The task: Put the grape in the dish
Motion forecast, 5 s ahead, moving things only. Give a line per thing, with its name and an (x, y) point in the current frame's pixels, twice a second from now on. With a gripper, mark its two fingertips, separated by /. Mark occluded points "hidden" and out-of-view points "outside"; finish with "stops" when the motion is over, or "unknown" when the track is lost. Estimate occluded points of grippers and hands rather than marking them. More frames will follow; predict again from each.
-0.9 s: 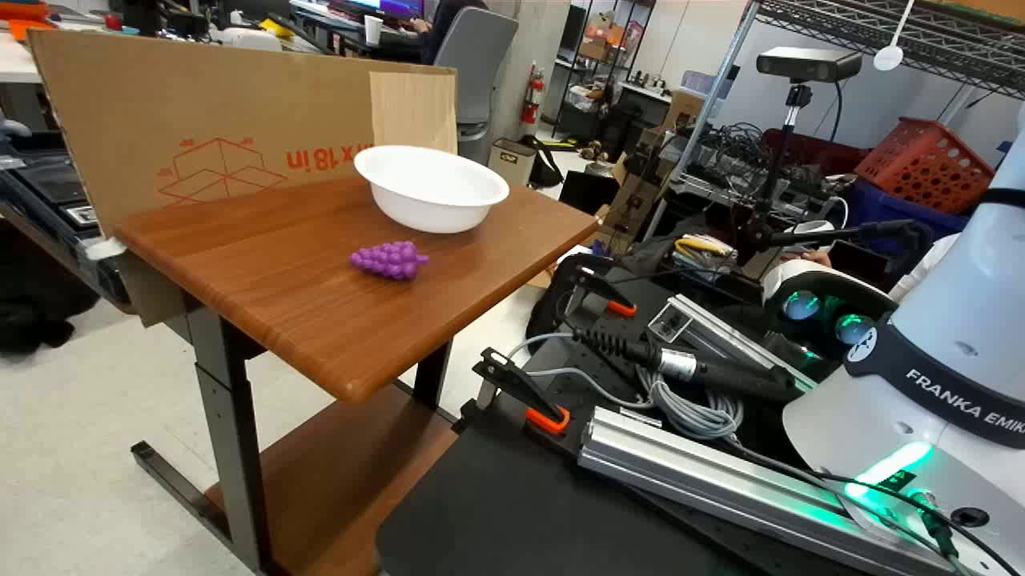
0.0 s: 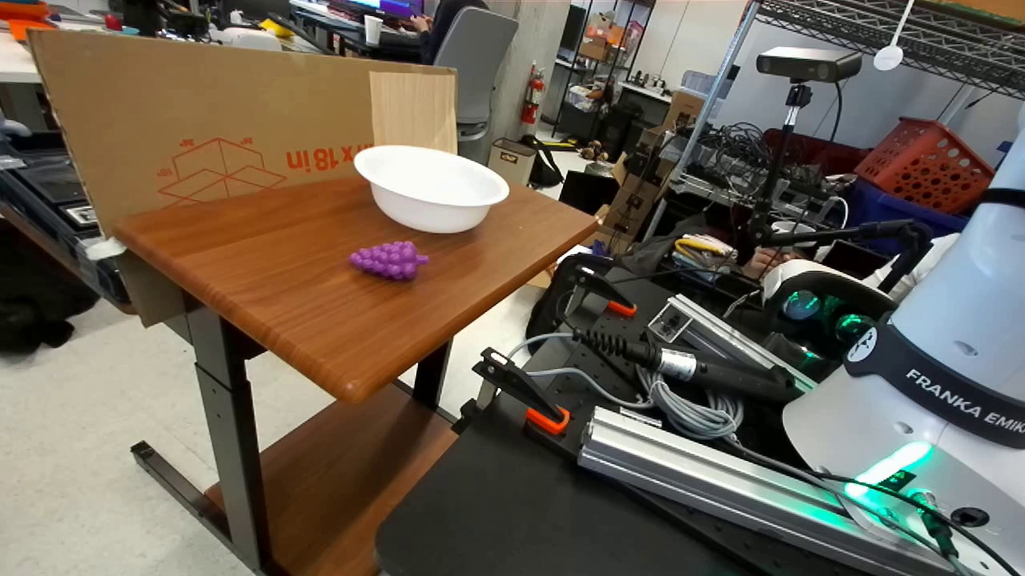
gripper: outside outside outside outside outside (446, 75)/(426, 68) (427, 135)/(405, 148) (433, 177)/(413, 201) (386, 147)/(355, 172) (396, 185)/(372, 227) (418, 225)/(402, 273)

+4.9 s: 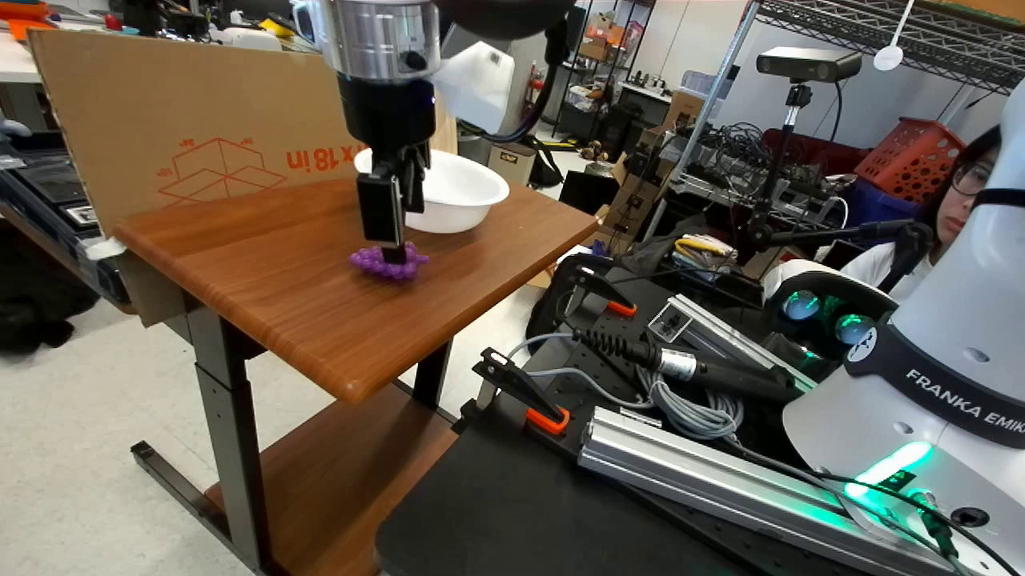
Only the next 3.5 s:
purple toy grape bunch: (389, 261) (389, 261) (389, 264) (390, 219) (438, 140) (489, 96) (465, 123) (442, 150)
gripper: (415, 213)/(396, 259) (404, 246)/(389, 297) (385, 257)/(375, 291) (378, 246)/(371, 269) (422, 105)/(408, 120) (494, 106)/(478, 114) (462, 145)/(445, 152) (442, 160)/(423, 166)

